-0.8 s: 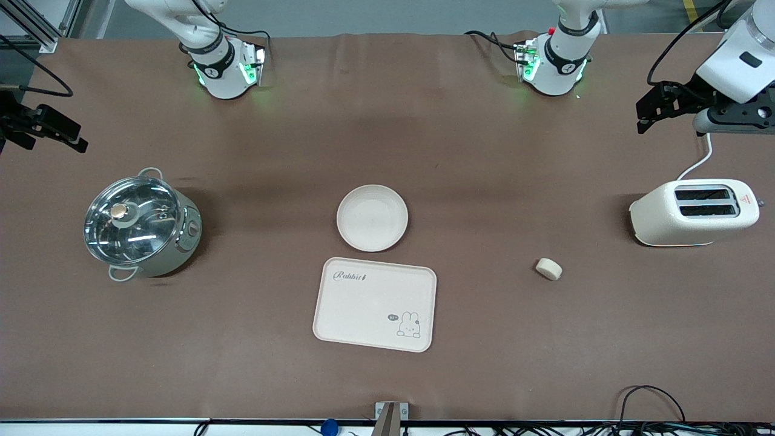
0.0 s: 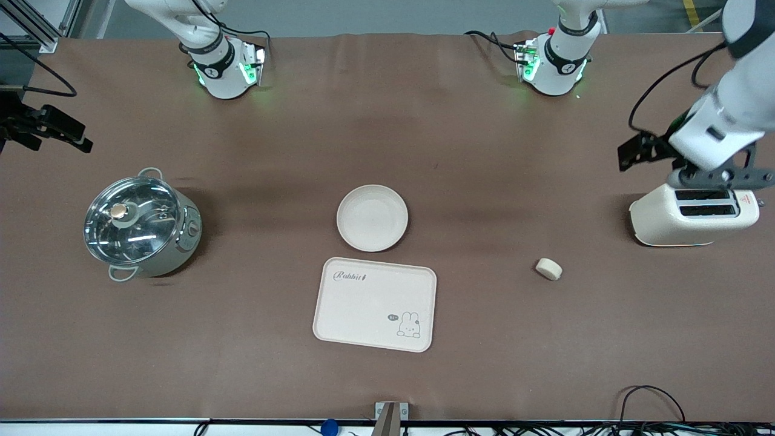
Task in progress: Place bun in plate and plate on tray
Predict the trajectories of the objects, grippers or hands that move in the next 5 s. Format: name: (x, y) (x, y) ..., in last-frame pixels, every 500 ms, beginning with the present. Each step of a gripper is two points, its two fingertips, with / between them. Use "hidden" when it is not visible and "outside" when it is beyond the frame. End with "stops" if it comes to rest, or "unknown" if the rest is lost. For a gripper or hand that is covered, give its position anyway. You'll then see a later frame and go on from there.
small white bun: (549, 269) (549, 269) (549, 269) (549, 269) (548, 269) (541, 268) (522, 260) hidden hidden hidden hidden
robot's left gripper: (622, 168)/(670, 169) (585, 226)/(622, 213) (557, 260)/(582, 239) (542, 274)/(563, 253) (539, 277)/(555, 261) (537, 274)/(543, 267) (517, 268)/(523, 261) (447, 245)/(454, 238) (396, 226)/(403, 219) (375, 217)/(381, 210) (373, 235)/(392, 215)
robot's right gripper: (44, 147)/(91, 149) (156, 196)/(190, 196) (239, 222)/(267, 225) (287, 218)/(315, 223) (317, 206)/(345, 210) (325, 203)/(353, 207) (326, 206)/(354, 209) (331, 208)/(350, 211) (334, 209)/(348, 211) (338, 210)/(344, 211) (342, 212)/(343, 212)

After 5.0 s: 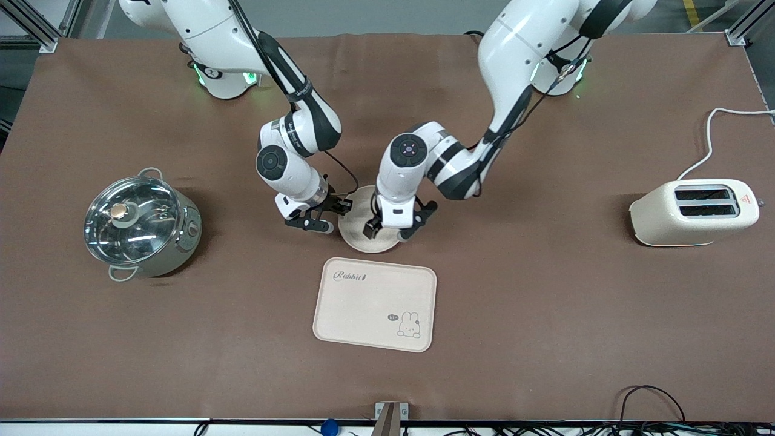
small white bun: hidden (384, 229) (379, 264) (380, 277) (381, 287) (381, 296) stops
round cream plate: (373, 219) (374, 231) (370, 267) (371, 279) (372, 290) (372, 299) stops
robot's left gripper: (372, 234)/(391, 215) (471, 261)/(501, 239) (584, 231)/(628, 216) (649, 167)/(702, 161) (651, 149)/(704, 144) (648, 149)/(701, 144) (649, 150)/(702, 145) (649, 150)/(702, 145) (648, 151)/(701, 146) (641, 150)/(693, 146) (636, 145)/(689, 147)
robot's right gripper: (342, 212)/(343, 212) (342, 221)/(343, 222) (336, 254)/(338, 254) (341, 270)/(342, 271) (344, 275)/(345, 276) (341, 283)/(342, 283) (337, 282)/(345, 287) (324, 281)/(347, 293) (275, 276)/(300, 291) (150, 240)/(182, 247) (48, 174)/(94, 179)

